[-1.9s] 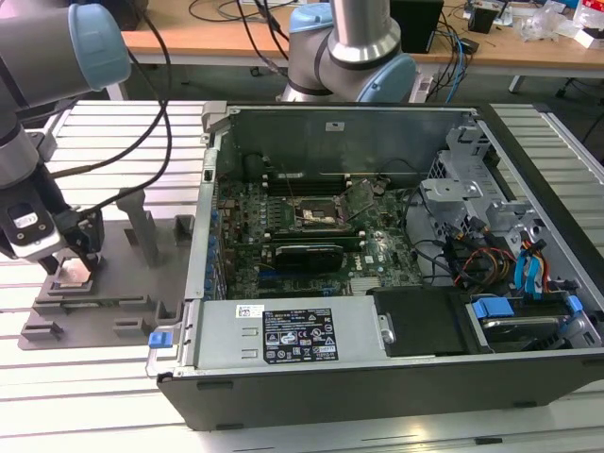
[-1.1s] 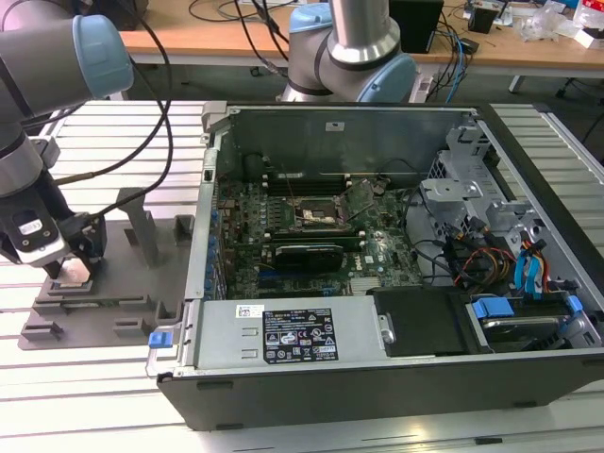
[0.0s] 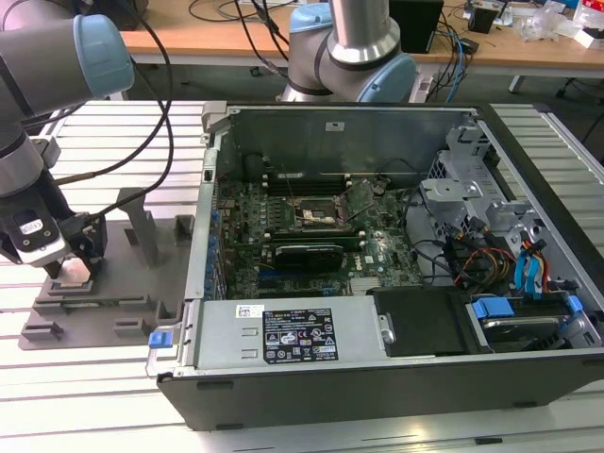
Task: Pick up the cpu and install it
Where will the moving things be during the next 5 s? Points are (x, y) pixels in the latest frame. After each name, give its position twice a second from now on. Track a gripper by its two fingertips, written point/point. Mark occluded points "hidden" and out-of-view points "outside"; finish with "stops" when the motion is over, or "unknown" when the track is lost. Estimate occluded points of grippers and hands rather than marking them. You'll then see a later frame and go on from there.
square silver CPU: (74, 272) (74, 272) (74, 272) (74, 272) (74, 272) (74, 272) (72, 270) (70, 266) (67, 262) (65, 259) (62, 255)
gripper: (109, 278)/(75, 282) (109, 279)/(76, 283) (109, 279)/(76, 283) (109, 280)/(77, 283) (108, 280)/(78, 283) (108, 280)/(78, 283) (106, 277)/(75, 280) (104, 273)/(73, 277) (102, 270)/(70, 274) (101, 269)/(69, 272) (99, 266)/(67, 269)

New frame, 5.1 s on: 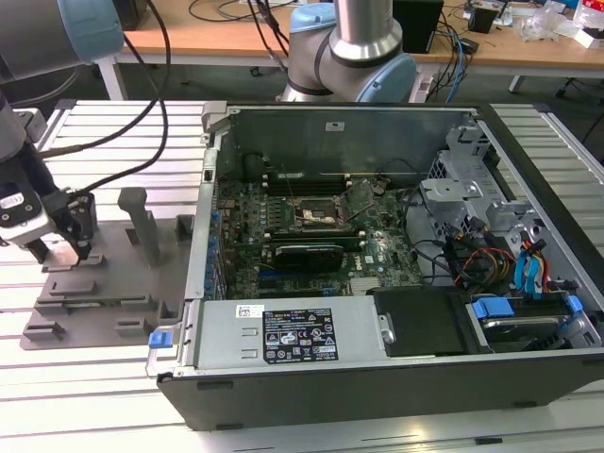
square silver CPU: (61, 255) (59, 251) (56, 249) (53, 246) (50, 243) (47, 238) (44, 234) (40, 230) (37, 226) (34, 220) (30, 214)
gripper: (99, 265)/(66, 269) (97, 263)/(64, 266) (95, 260)/(62, 263) (93, 256)/(59, 259) (91, 254)/(58, 257) (89, 251)/(55, 254) (86, 247)/(52, 250) (84, 242)/(49, 246) (81, 238)/(45, 242) (78, 234)/(42, 238) (75, 229)/(39, 233)

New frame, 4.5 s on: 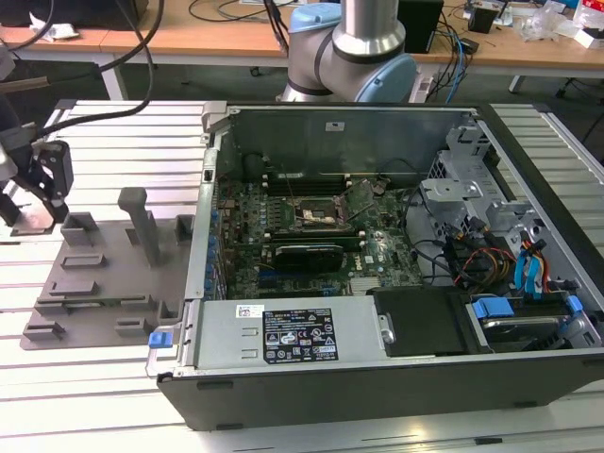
square silver CPU: (34, 220) (30, 214) (26, 208) (22, 202) (16, 194) (12, 186) (8, 179) (3, 173) (1, 167) (0, 160) (0, 155)
gripper: (78, 234)/(42, 238) (75, 229)/(39, 233) (73, 225)/(35, 229) (70, 221)/(32, 225) (65, 214)/(27, 217) (61, 207)/(21, 211) (58, 202)/(18, 206) (55, 198)/(14, 201) (52, 193)/(10, 196) (49, 188)/(7, 192) (44, 180)/(1, 184)

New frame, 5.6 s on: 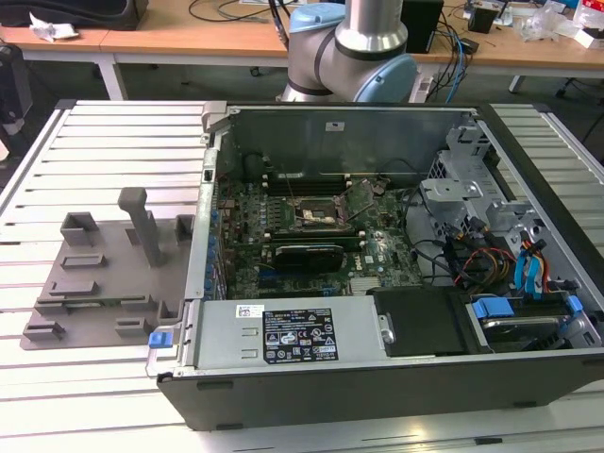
square silver CPU: (0, 150) (10, 149) (39, 149) (64, 149) (77, 149) (90, 149) (105, 149) (120, 149) (135, 148) (149, 148) (162, 148)
gripper: (43, 179)/(0, 183) (66, 177)/(24, 181) (89, 176)/(47, 180) (108, 176)/(66, 179) (121, 175)/(80, 178) (136, 174)/(95, 177) (148, 173)/(108, 177) (160, 173)/(120, 176) (177, 172)/(137, 176) (187, 172)/(147, 175) (198, 171)/(159, 174)

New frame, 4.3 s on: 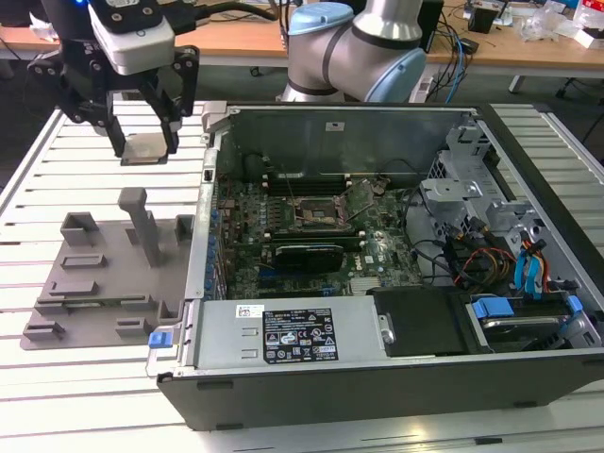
square silver CPU: (144, 148) (157, 148) (169, 147) (177, 149) (183, 151) (190, 153) (196, 155) (205, 156) (214, 156) (223, 155) (231, 154)
gripper: (182, 172)/(142, 175) (195, 171)/(156, 175) (204, 171)/(164, 174) (208, 171)/(169, 174) (220, 171)/(181, 175) (226, 175)/(187, 179) (227, 177)/(189, 180) (228, 179)/(190, 182) (236, 178)/(198, 181) (249, 174)/(212, 178) (255, 173)/(219, 177)

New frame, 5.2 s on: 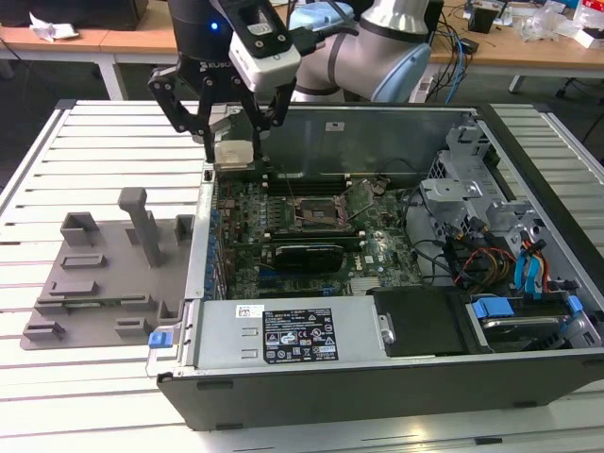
square silver CPU: (234, 154) (243, 154) (251, 153) (260, 153) (268, 153) (277, 151) (284, 150) (291, 150) (299, 150) (310, 150) (318, 150)
gripper: (258, 173)/(221, 176) (265, 174)/(229, 177) (271, 174)/(235, 177) (275, 174)/(240, 177) (287, 171)/(252, 174) (294, 167)/(261, 170) (301, 166)/(268, 169) (308, 165)/(275, 168) (315, 164)/(282, 167) (324, 164)/(292, 166) (329, 163)/(297, 166)

